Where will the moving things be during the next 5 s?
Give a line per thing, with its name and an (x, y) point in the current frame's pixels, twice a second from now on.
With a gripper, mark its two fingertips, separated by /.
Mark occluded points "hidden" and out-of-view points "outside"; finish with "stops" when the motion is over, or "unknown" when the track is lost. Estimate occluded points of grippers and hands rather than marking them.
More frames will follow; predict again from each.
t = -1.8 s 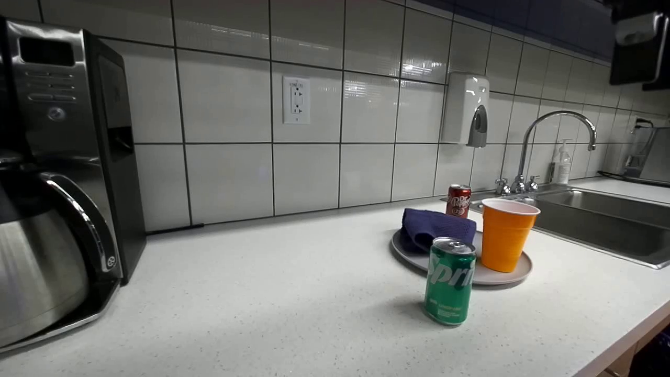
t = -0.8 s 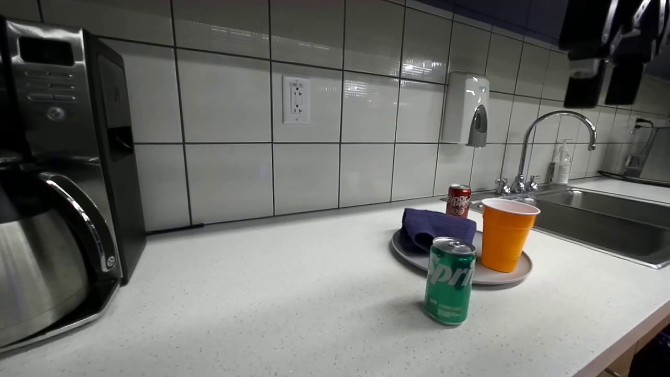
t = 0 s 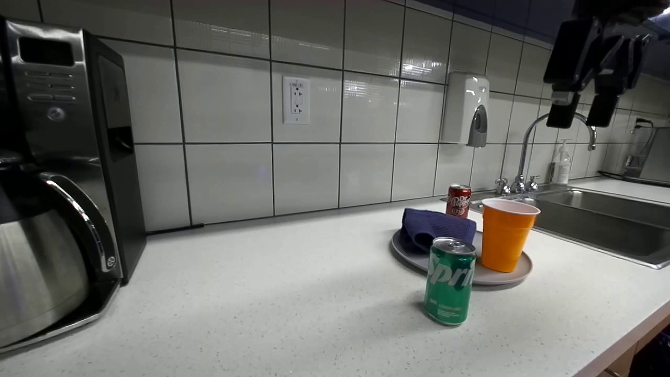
orange plastic cup: (508, 236) (508, 236) (508, 236) (508, 236) (508, 236) (508, 236) (508, 236) (506, 235) (502, 233) (498, 225) (511, 215)
gripper: (592, 125)/(560, 128) (574, 148)/(543, 150) (553, 163)/(521, 166) (534, 178)/(502, 182) (521, 197)/(489, 201) (507, 208)/(475, 212) (500, 213)/(468, 217) (493, 217)/(471, 220) (483, 219)/(480, 219) (487, 206)/(485, 206) (501, 193)/(499, 193)

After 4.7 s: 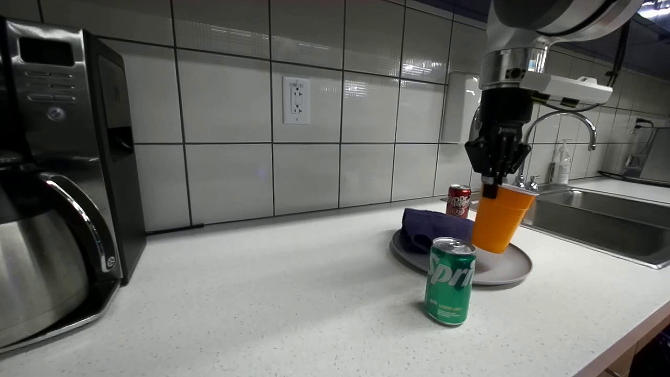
orange plastic cup: (501, 218) (521, 213) (557, 212) (595, 212) (623, 214) (633, 218) (630, 222) (625, 227) (622, 231) (621, 236) (616, 242)
gripper: (492, 198)/(490, 198) (512, 191)/(510, 192) (548, 190)/(546, 190) (586, 190)/(584, 190) (615, 191)/(613, 191) (626, 196)/(623, 196) (617, 201)/(615, 201) (611, 205)/(608, 205) (609, 211)/(606, 211) (608, 215)/(606, 215) (615, 214)/(595, 214)

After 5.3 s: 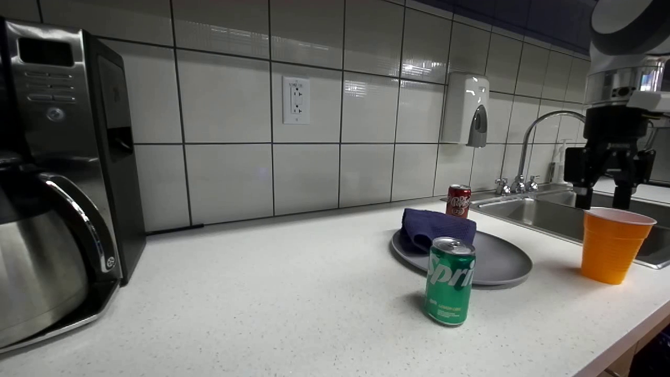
gripper: (619, 208)/(586, 210) (610, 186)/(571, 187) (588, 174)/(551, 176) (586, 174)/(549, 176) (586, 175)/(549, 178) (578, 181)/(543, 184) (557, 183)/(528, 188) (533, 186)/(512, 192) (516, 189)/(497, 195) stops

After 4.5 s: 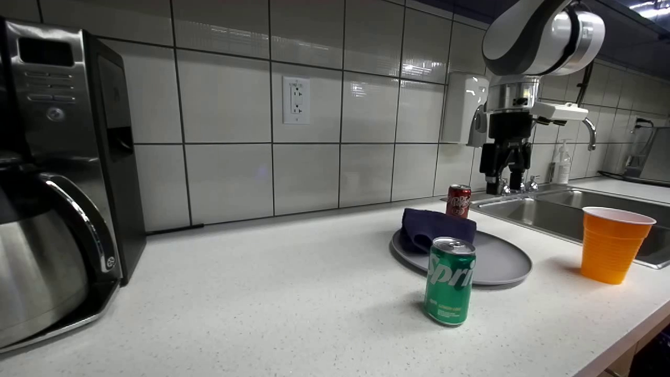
gripper: (514, 190)/(495, 195) (512, 191)/(493, 196) (493, 193)/(476, 200) (480, 200)/(463, 207) (462, 199)/(447, 206) (445, 203)/(432, 211) (437, 209)/(423, 216) (433, 215)/(419, 222) (433, 218)/(418, 225) (431, 224)/(421, 229) (428, 227)/(427, 228)

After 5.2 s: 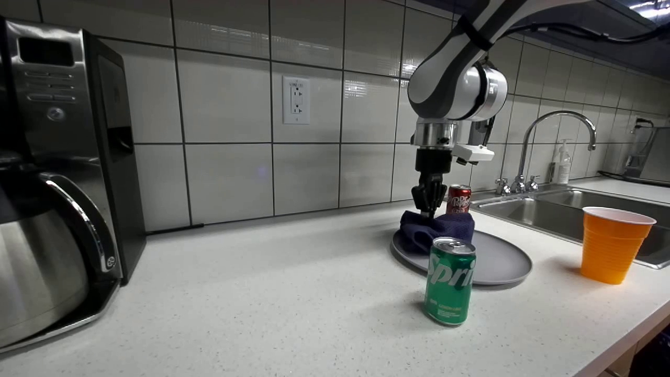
dark blue cloth: (435, 232) (425, 226) (408, 216) (397, 212) (388, 209) (381, 210) (374, 211) (369, 212) (371, 211) (374, 209) (375, 206)
gripper: (427, 227)/(426, 228) (419, 213)/(418, 213) (405, 197)/(404, 197) (398, 195)/(397, 195) (385, 190)/(384, 191) (372, 192)/(371, 193) (364, 194)/(363, 195) (365, 196)/(364, 197) (368, 194)/(367, 195) (373, 193)/(372, 193) (373, 189)/(372, 190)

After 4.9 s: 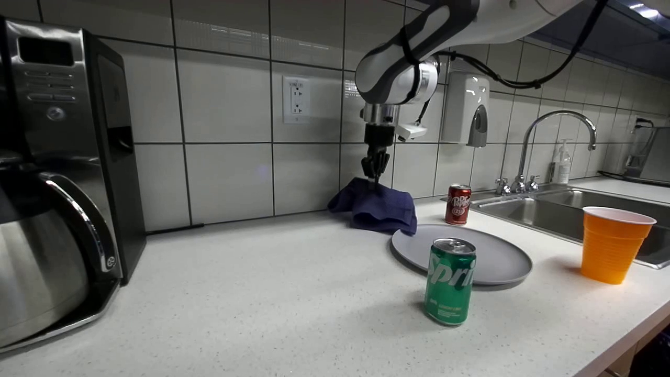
dark blue cloth: (376, 206) (373, 206) (369, 204) (367, 202) (366, 200) (365, 198) (364, 196) (363, 197) (363, 197) (362, 200) (361, 206)
gripper: (373, 190)/(373, 191) (371, 189)/(370, 190) (365, 186)/(364, 186) (364, 184)/(363, 184) (363, 182)/(362, 183) (363, 180)/(362, 181) (362, 179)/(361, 180) (362, 178)/(361, 179) (361, 177)/(361, 178) (364, 176)/(359, 179) (369, 173)/(358, 181)

